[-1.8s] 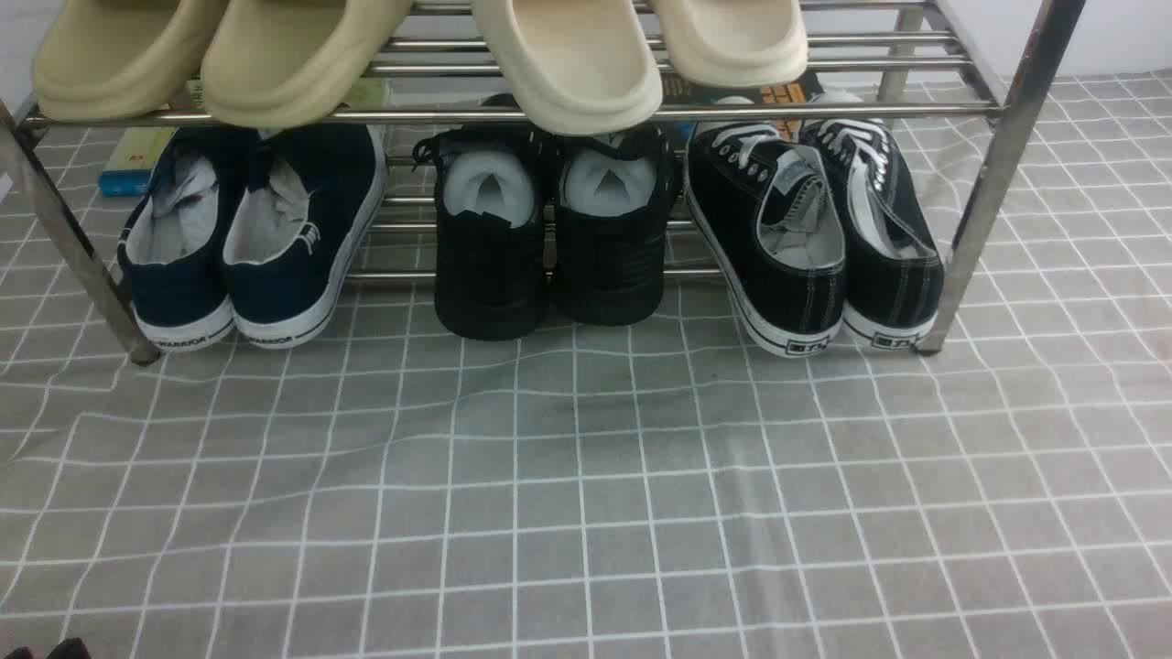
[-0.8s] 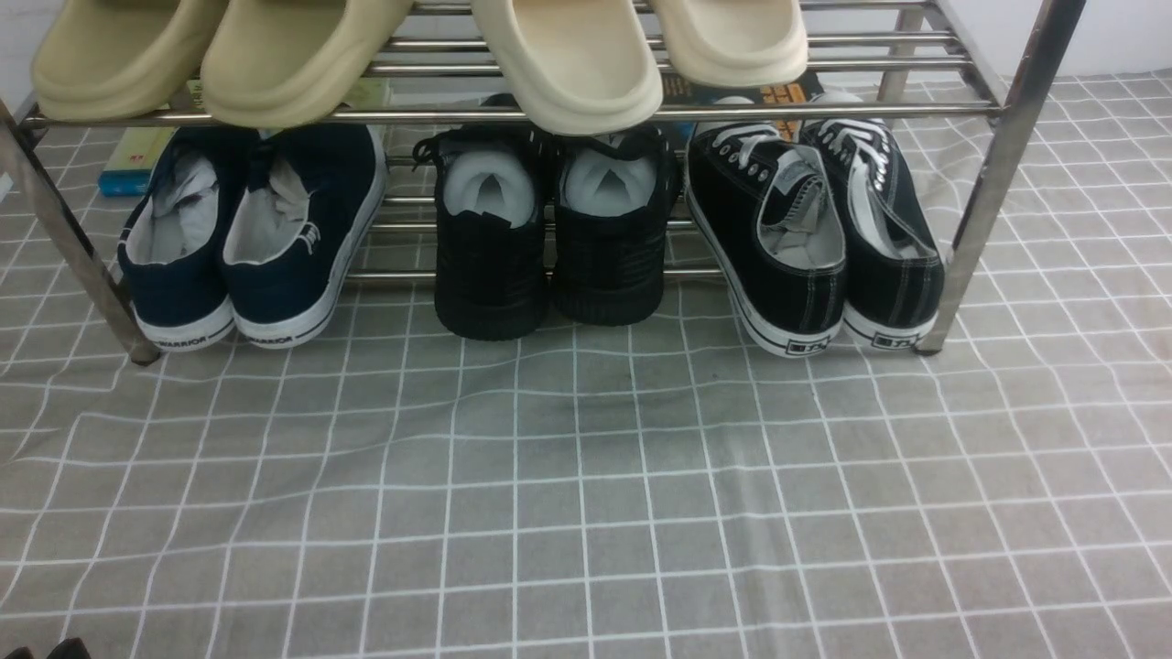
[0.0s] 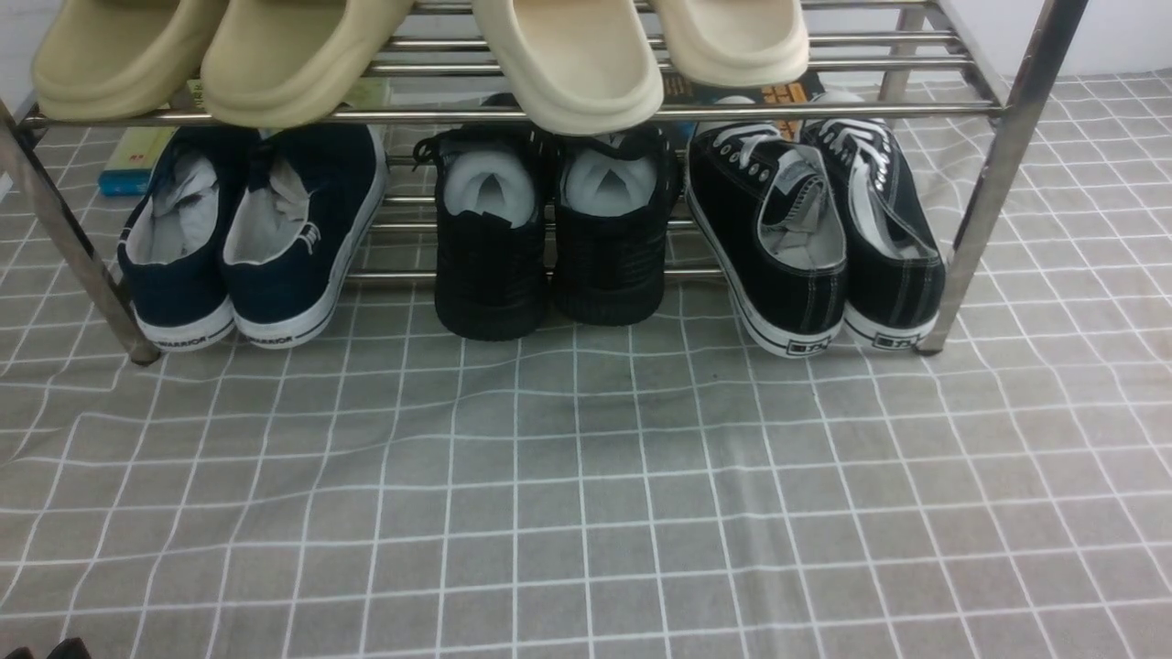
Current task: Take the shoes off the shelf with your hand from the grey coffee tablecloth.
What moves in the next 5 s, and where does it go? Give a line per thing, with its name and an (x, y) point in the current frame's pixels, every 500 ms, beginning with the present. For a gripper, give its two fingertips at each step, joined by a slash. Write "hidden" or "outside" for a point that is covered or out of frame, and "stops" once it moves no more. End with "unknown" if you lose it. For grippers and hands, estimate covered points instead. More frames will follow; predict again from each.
black canvas sneaker with white laces: (769, 236) (769, 236) (769, 236) (769, 236) (771, 238) (789, 232) (813, 307) (825, 381) (793, 454) (757, 475) (738, 487)
robot's right gripper: outside (1091, 515)/(1095, 516) (814, 304)/(851, 295) (752, 271)/(801, 241) (756, 297)/(762, 293) (781, 279)/(783, 278) (813, 265)/(818, 263) (814, 514)/(819, 511) (761, 525)/(769, 521) (698, 501)/(721, 492) (750, 418)/(816, 388)

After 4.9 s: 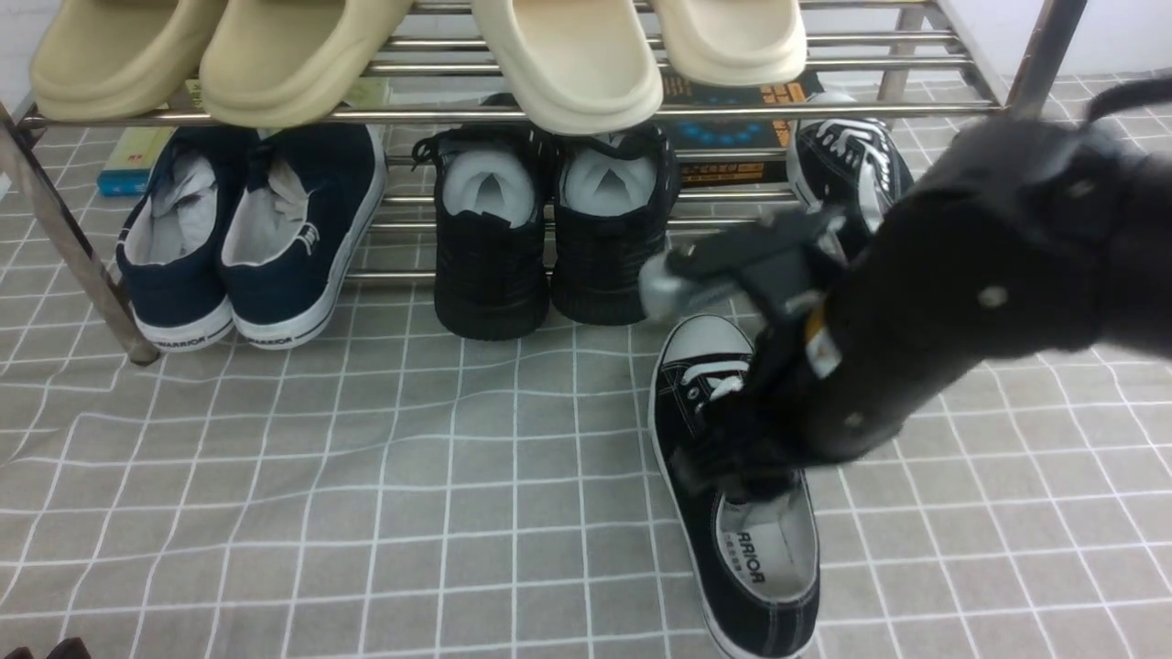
black canvas sneaker with white laces: (879, 234) (879, 234) (895, 253) (936, 300) (908, 373) (875, 414) (864, 427) stops
robot's right gripper: (716, 482)/(782, 452) (847, 265)/(909, 243) (846, 268)/(871, 256) (920, 325)/(923, 324) (898, 477)/(901, 476) (861, 442)/(865, 440) (854, 460)/(904, 436) outside (1087, 528)/(1087, 527) (1078, 559)/(1080, 557) (1134, 550)/(1138, 547)

